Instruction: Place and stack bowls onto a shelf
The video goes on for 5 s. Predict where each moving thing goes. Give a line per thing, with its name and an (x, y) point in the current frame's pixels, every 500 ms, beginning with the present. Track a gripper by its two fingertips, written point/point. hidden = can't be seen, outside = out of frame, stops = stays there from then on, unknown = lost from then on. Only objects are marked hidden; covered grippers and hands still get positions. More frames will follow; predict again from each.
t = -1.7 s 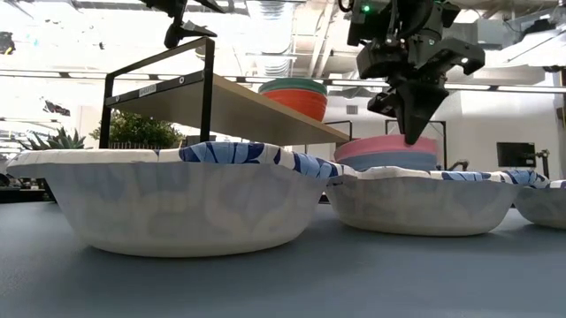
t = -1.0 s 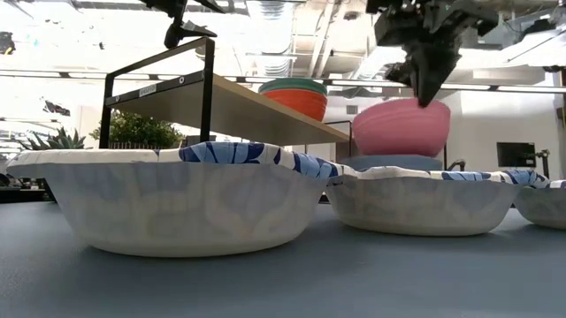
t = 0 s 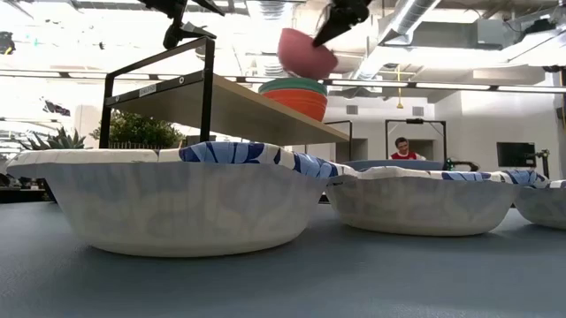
pink bowl: (307, 55) (301, 68) (295, 79) (292, 84) (292, 85) (292, 88) stops
robot's right gripper: (312, 44)/(312, 44) (306, 66)/(306, 66) (307, 65)/(305, 66) (306, 47)/(305, 47) (292, 63)/(292, 63) (295, 70)/(295, 70) (299, 71)/(299, 71) (370, 79)/(369, 80) (411, 114)/(409, 115) (423, 151)/(405, 153) (420, 157)/(405, 160)

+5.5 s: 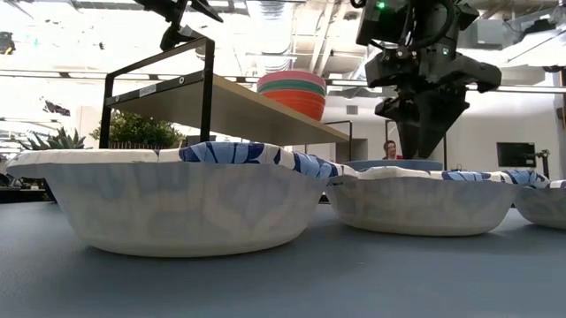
blue bowl: (393, 186) (393, 186) (393, 186) (395, 184) (406, 164) (418, 120) (371, 29) (309, 12) (298, 36) (295, 51) (299, 54)
robot's right gripper: (420, 158)/(405, 161) (427, 171)/(413, 173) (424, 181)/(411, 182) (416, 181)/(414, 181) (415, 154)/(415, 154) (419, 104)/(419, 104) (369, 15)/(369, 16) outside (277, 36)/(277, 36) (299, 46)/(299, 46) (302, 49)/(302, 49)

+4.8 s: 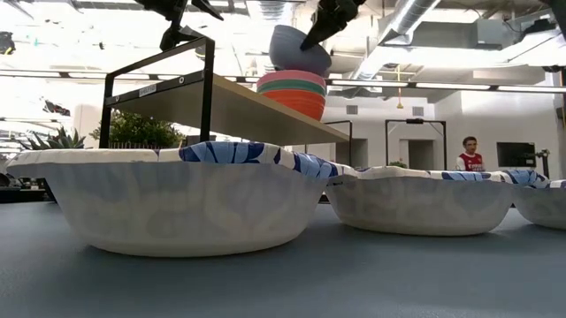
blue bowl: (299, 52) (299, 56) (299, 55) (300, 54) (300, 54) (299, 53) (299, 53) (299, 60) (297, 67) (293, 72) (292, 72)
robot's right gripper: (301, 48)/(301, 48) (302, 51)/(302, 52) (296, 43)/(296, 43) (302, 48)/(302, 48) (304, 50)/(304, 50) (304, 51)/(304, 51) (304, 49)/(304, 49) (305, 58)/(305, 59) (305, 64)/(305, 64) (306, 63)/(303, 64) (307, 38)/(304, 41)

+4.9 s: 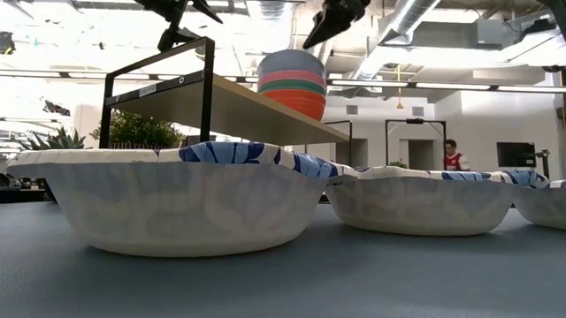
blue bowl: (292, 72) (292, 72) (292, 72) (292, 72) (292, 86) stops
robot's left gripper: (212, 44)/(222, 25) (211, 45)/(221, 27) (211, 45)/(221, 27) (211, 45)/(221, 27) (211, 46)/(221, 28) (221, 31)/(228, 10) outside outside outside outside (225, 30)/(232, 12)
robot's right gripper: (307, 45)/(303, 48) (293, 34)/(294, 35) (285, 54)/(286, 54) (286, 56)/(287, 56) (283, 66)/(284, 66) outside outside outside outside outside outside

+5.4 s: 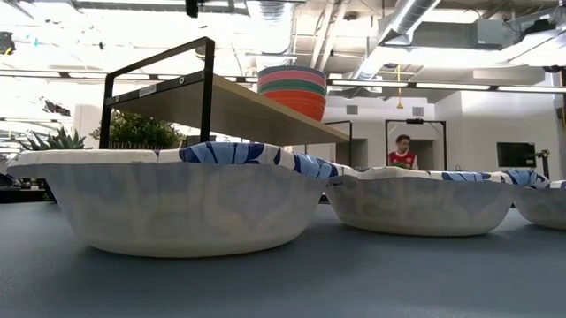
blue-patterned white paper bowl: (550, 204) (550, 204) (550, 204) (550, 204) (550, 204) (550, 204) (550, 204) (550, 204) (550, 204) (547, 187) (527, 184)
robot's left gripper: outside (224, 6)/outside (241, 11)/outside outside outside outside outside outside outside stops
robot's right gripper: outside outside outside outside outside outside outside/(494, 6) (519, 94)/(518, 96) outside outside (549, 171)/(549, 171)

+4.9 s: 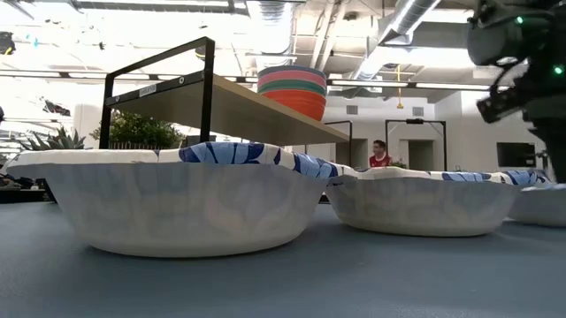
blue-patterned white paper bowl: (543, 204) (462, 103) (433, 3) hidden hidden (221, 50) (223, 74) (229, 82) (236, 89) stops
robot's right gripper: outside (474, 101)/(474, 101) (413, 10)/(413, 11) outside (291, 25)/(291, 25) (270, 68)/(270, 69) (259, 71)/(262, 74) (268, 62)/(276, 69) (273, 51)/(287, 63) (382, 41)/(396, 46) (428, 86)/(443, 93)

